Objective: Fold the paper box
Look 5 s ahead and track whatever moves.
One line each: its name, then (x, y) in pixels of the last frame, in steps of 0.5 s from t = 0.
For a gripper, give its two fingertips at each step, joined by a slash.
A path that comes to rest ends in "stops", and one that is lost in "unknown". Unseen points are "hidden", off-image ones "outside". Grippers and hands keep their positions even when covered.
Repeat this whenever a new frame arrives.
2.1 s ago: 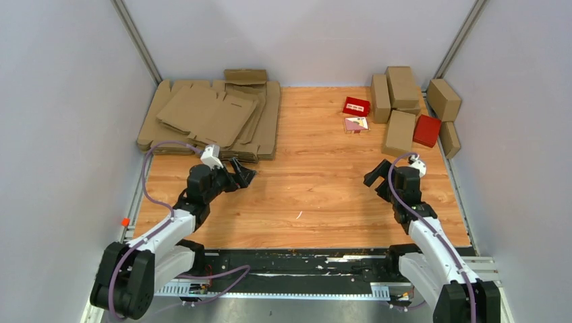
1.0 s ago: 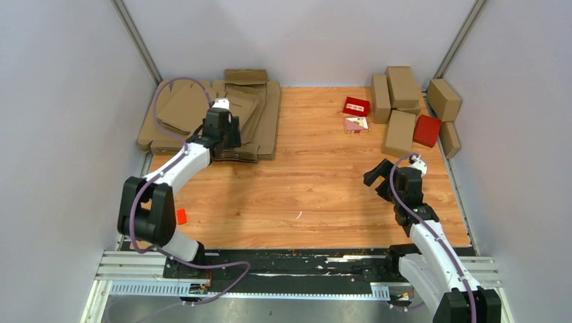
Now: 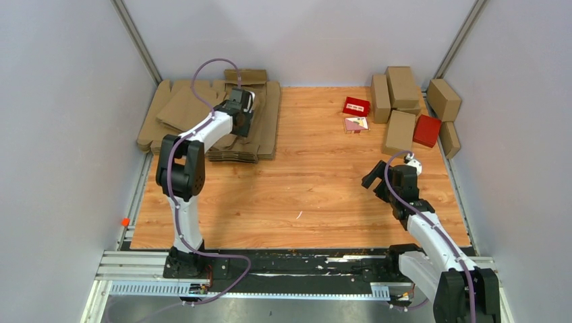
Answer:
brown cardboard box blank: (207, 114) (207, 114) (207, 115) (206, 116) (202, 113) (202, 106) (215, 108) (224, 108) (230, 110) (223, 121) (224, 125)
robot's left gripper: (233, 132)/(242, 134) (234, 132)/(234, 132) (233, 123)/(233, 123) (245, 132)/(245, 132) (224, 120)/(224, 120) (210, 108)/(210, 108) (223, 103)/(223, 103) (229, 119)/(229, 119) (224, 105)/(224, 105) (229, 121)/(229, 121) (230, 119)/(230, 119)
robot's right gripper: (364, 178)/(384, 191) (365, 177)/(386, 190) (365, 177)/(386, 190) (365, 177)/(386, 190) (365, 177)/(386, 190) (364, 177)/(385, 189) (356, 176)/(375, 186) (307, 158)/(324, 164) (264, 123)/(279, 130) (247, 107)/(263, 119) (257, 130)/(260, 133)

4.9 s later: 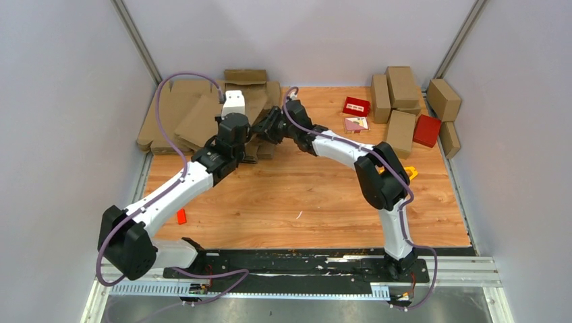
brown cardboard box blank: (222, 124) (239, 128) (241, 132) (241, 132) (240, 129) (220, 108) (263, 112) (312, 127) (346, 164) (345, 162) (342, 159)
robot's left gripper: (231, 122)/(231, 122) (237, 112)/(251, 114) (247, 135)/(262, 139) (246, 136)/(251, 138) (232, 121)/(232, 121) (203, 98)/(203, 98) (226, 99)/(226, 99) (309, 130)/(311, 130) (328, 161)/(342, 163) (299, 137)/(315, 142) (269, 158)/(285, 164)
robot's right gripper: (254, 128)/(259, 133) (266, 136)/(268, 137) (260, 132)/(262, 133) (259, 133)/(261, 133) (262, 134)/(264, 134) (260, 118)/(263, 119) (267, 106)/(285, 112) (334, 126)/(355, 134) (363, 169)/(387, 178) (360, 191)/(381, 201) (362, 188)/(369, 192)

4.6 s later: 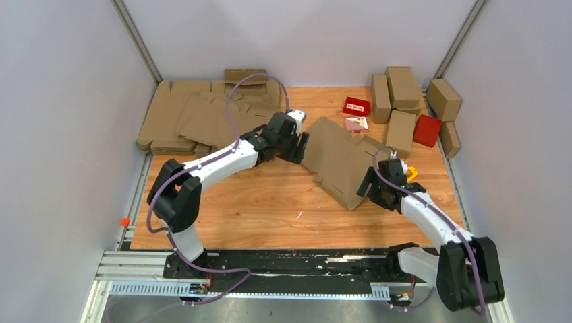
brown cardboard box blank: (345, 161) (341, 158) (335, 155) (326, 155) (318, 155) (312, 156) (309, 159) (309, 163) (309, 168) (310, 173) (312, 176)
robot's left gripper: (287, 151)/(303, 156) (266, 160)/(282, 166) (263, 161)/(282, 168) (253, 156)/(274, 161) (251, 157)/(272, 161) (253, 154)/(268, 153) (254, 152)/(267, 151) (262, 152)/(265, 152) (262, 153)/(262, 153) (263, 162)/(263, 162) (272, 164)/(272, 164)
robot's right gripper: (359, 192)/(378, 202) (365, 187)/(366, 187) (375, 165)/(375, 166) (358, 156)/(359, 156) (353, 168)/(353, 168) (350, 173)/(350, 172) (349, 175)/(349, 175) (351, 174)/(351, 174) (354, 176)/(355, 176) (354, 185)/(355, 185) (344, 189)/(360, 193)

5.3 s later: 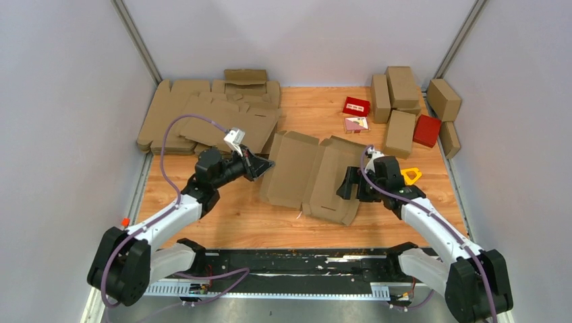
brown cardboard box blank: (314, 177) (314, 173) (314, 172) (313, 172) (311, 170) (309, 168) (304, 171) (300, 174) (301, 175) (300, 176) (295, 175)
robot's left gripper: (273, 162)/(273, 162) (271, 164)/(271, 164) (270, 163)/(270, 163) (270, 163)/(270, 163) (270, 164)/(270, 164) (265, 168)/(275, 171) (261, 158)/(270, 165) (264, 165)/(264, 165) (267, 167)/(267, 167) (265, 170)/(265, 170) (261, 171)/(261, 171)
robot's right gripper: (338, 192)/(358, 193) (345, 183)/(357, 183) (351, 175)/(371, 176) (352, 172)/(365, 174) (353, 168)/(355, 169) (353, 167)/(354, 167) (347, 168)/(348, 168) (347, 168)/(348, 167) (334, 177)/(355, 175) (323, 188)/(344, 183) (314, 200)/(334, 191)

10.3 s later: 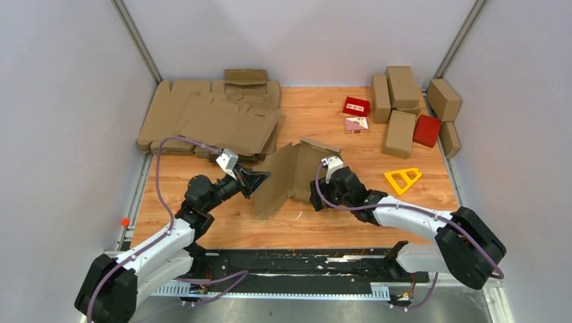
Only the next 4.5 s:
brown cardboard box blank: (298, 176) (294, 175) (294, 174) (294, 173) (294, 172) (294, 171) (295, 170) (294, 168) stops
robot's right gripper: (310, 200)/(329, 191) (308, 205)/(326, 195) (306, 207)/(327, 195) (302, 206)/(322, 194) (309, 202)/(321, 196) (308, 197)/(319, 193) (307, 193)/(320, 190) (309, 190)/(320, 188) (306, 186)/(322, 184) (302, 183)/(318, 181)

